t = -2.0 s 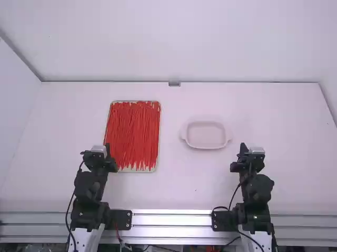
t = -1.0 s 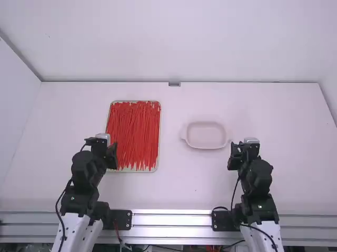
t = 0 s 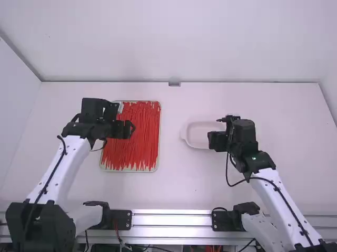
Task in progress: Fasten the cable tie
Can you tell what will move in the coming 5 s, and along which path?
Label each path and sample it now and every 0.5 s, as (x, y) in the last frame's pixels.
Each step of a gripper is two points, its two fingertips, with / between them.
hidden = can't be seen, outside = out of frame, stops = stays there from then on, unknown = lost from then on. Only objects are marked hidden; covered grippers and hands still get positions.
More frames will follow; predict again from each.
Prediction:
robot's left gripper: (117, 127)/(134, 128) (117, 120)/(136, 120) (114, 118)/(134, 117) (118, 105)/(140, 106) (118, 107)/(139, 107) (118, 109)/(126, 109) (121, 116)/(125, 116) (122, 117)/(125, 117) (121, 116)/(124, 116) stops
robot's right gripper: (209, 134)/(228, 133) (196, 135)/(216, 135) (197, 137)/(217, 138) stops

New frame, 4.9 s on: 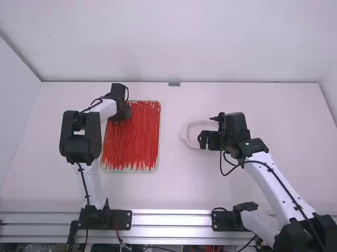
red cable tie: (121, 134) (119, 132) (116, 121) (129, 124) (142, 127) (153, 130) (160, 129) (163, 130) (167, 129) (178, 119) (184, 112)
robot's left gripper: (122, 117)/(123, 116) (118, 112)/(119, 112) (100, 83)/(101, 83) (100, 95)/(102, 95) (123, 100)/(124, 100) (154, 100)/(155, 100) (156, 99)/(157, 99) (159, 99)/(159, 99) (157, 97)/(162, 100) (147, 88)/(157, 99) (157, 80)/(159, 108)
robot's right gripper: (198, 138)/(219, 138) (198, 137)/(219, 137) (195, 137)/(215, 136) (185, 132)/(204, 128) (163, 134)/(178, 121) (150, 134)/(165, 116) (151, 124)/(164, 113) (160, 115)/(165, 111) (162, 113)/(162, 113) (173, 107)/(173, 107) (184, 98)/(184, 98)

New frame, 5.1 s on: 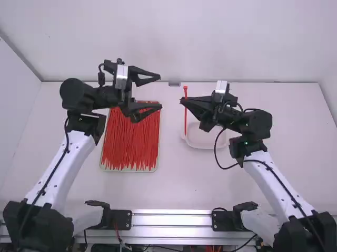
red cable tie: (185, 111) (183, 110) (181, 109) (181, 109) (170, 105) (165, 104) (164, 105) (164, 107) (166, 110) (168, 112) (169, 112)
robot's left gripper: (160, 77)/(162, 105) (182, 75)/(178, 95) (187, 83)/(185, 93) (187, 87)/(187, 87) (175, 78)/(175, 78) (163, 68)/(163, 68) (160, 70)/(160, 70) (170, 78)/(170, 78) (169, 82)/(169, 82) stops
robot's right gripper: (182, 99)/(182, 99) (179, 96)/(179, 96) (179, 96)/(179, 96) (179, 96)/(179, 96) (170, 109)/(177, 91) (173, 120)/(179, 95) (184, 131)/(185, 104) (181, 135)/(180, 114) (171, 140)/(170, 127) (171, 136)/(170, 132) (170, 135)/(170, 135)

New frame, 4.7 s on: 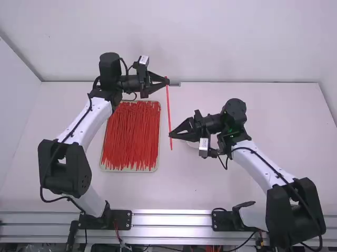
red cable tie: (169, 113) (169, 111) (168, 110) (168, 108) (168, 106) (168, 104) (167, 98) (165, 90) stops
robot's left gripper: (169, 81)/(169, 81) (169, 82)/(169, 82) (169, 82)/(169, 82) (169, 81)/(169, 81) (168, 81)/(168, 81) (169, 81)/(169, 81) (169, 69)/(169, 69) (169, 76)/(169, 76) stops
robot's right gripper: (170, 134)/(170, 134) (170, 135)/(170, 135) (170, 134)/(170, 134) (168, 130)/(168, 130) (174, 127)/(174, 127) (170, 132)/(170, 132) (165, 102)/(165, 102) (165, 95)/(165, 95) (165, 92)/(165, 92) stops

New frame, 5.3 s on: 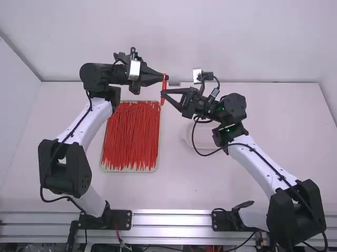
red cable tie: (164, 89) (165, 88) (166, 87) (167, 87) (168, 89) (167, 93) (169, 97) (172, 102) (174, 103) (176, 103) (182, 107)
robot's left gripper: (168, 77)/(168, 77) (168, 80)/(168, 80) (170, 80)/(170, 80) (171, 81)/(171, 81) (171, 83)/(171, 83) (172, 89)/(172, 89) (176, 91)/(176, 91) (180, 95)/(180, 95) (180, 97)/(180, 97) (182, 98)/(182, 98) (185, 106)/(185, 106)
robot's right gripper: (163, 91)/(163, 91) (165, 88)/(165, 88) (167, 84)/(167, 84) (169, 82)/(169, 82) (169, 82)/(169, 82) (177, 80)/(180, 71) (178, 79)/(178, 75) (174, 80)/(174, 80) (173, 81)/(173, 81) (176, 80)/(176, 80) (178, 76)/(178, 76)

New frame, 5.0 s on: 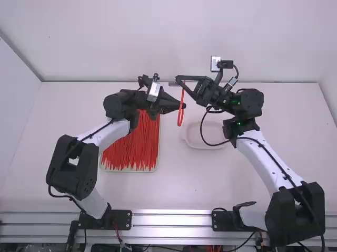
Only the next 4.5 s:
red cable tie: (182, 107) (182, 97) (189, 98) (175, 81) (177, 76) (180, 71) (190, 80) (201, 90) (210, 100) (214, 114)
robot's left gripper: (185, 106)/(185, 106) (184, 114)/(184, 114) (184, 121)/(184, 121) (173, 102)/(173, 102) (178, 98)/(178, 98) (179, 99)/(179, 99) (173, 77)/(172, 98) (169, 94)/(168, 102) (167, 113)/(169, 116) (160, 122)/(168, 126)
robot's right gripper: (178, 76)/(178, 76) (179, 59)/(179, 59) (180, 59)/(184, 46) (193, 71)/(194, 65) (177, 84)/(179, 81) (173, 85)/(173, 85) (177, 87)/(177, 87) (195, 93)/(195, 93) (202, 109)/(202, 109) (209, 123)/(209, 123)

